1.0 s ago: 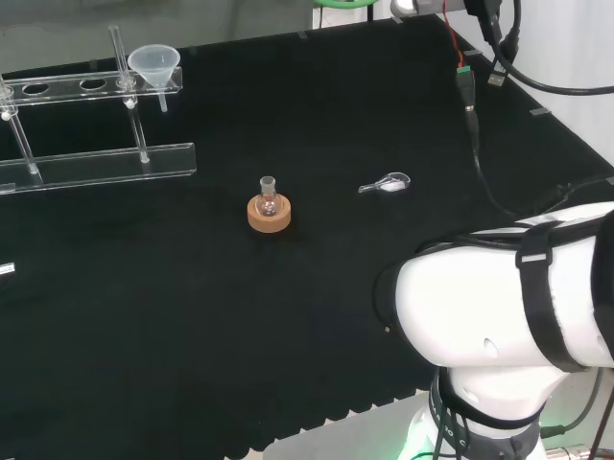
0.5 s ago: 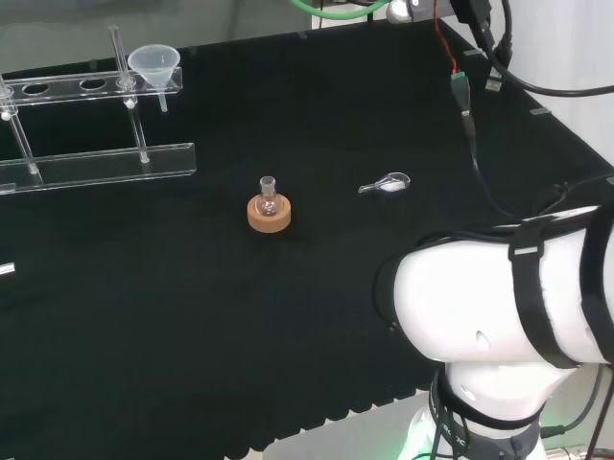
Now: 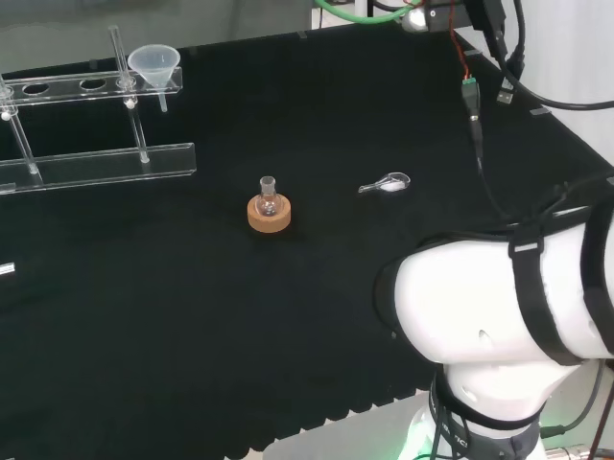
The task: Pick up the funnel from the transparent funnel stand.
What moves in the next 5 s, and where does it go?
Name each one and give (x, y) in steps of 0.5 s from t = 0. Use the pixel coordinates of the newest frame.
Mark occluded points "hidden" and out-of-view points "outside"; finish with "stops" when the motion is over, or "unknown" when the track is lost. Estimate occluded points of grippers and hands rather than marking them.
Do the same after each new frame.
robot's hand: outside outside outside outside (130, 11) (124, 40) (131, 47) (133, 55) (130, 55) (132, 73) (129, 71)

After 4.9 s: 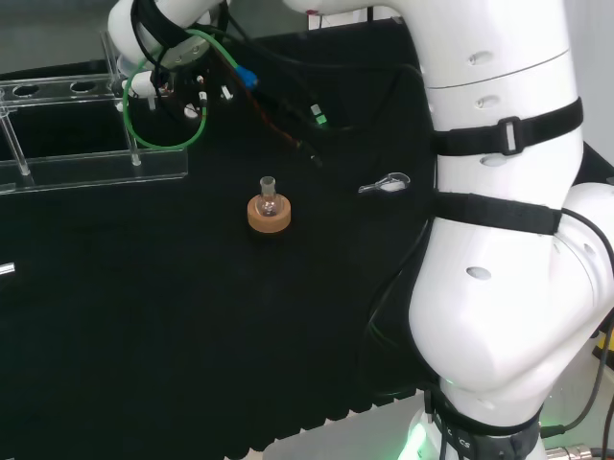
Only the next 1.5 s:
robot's hand: (128, 71) (129, 55) (134, 24) outside

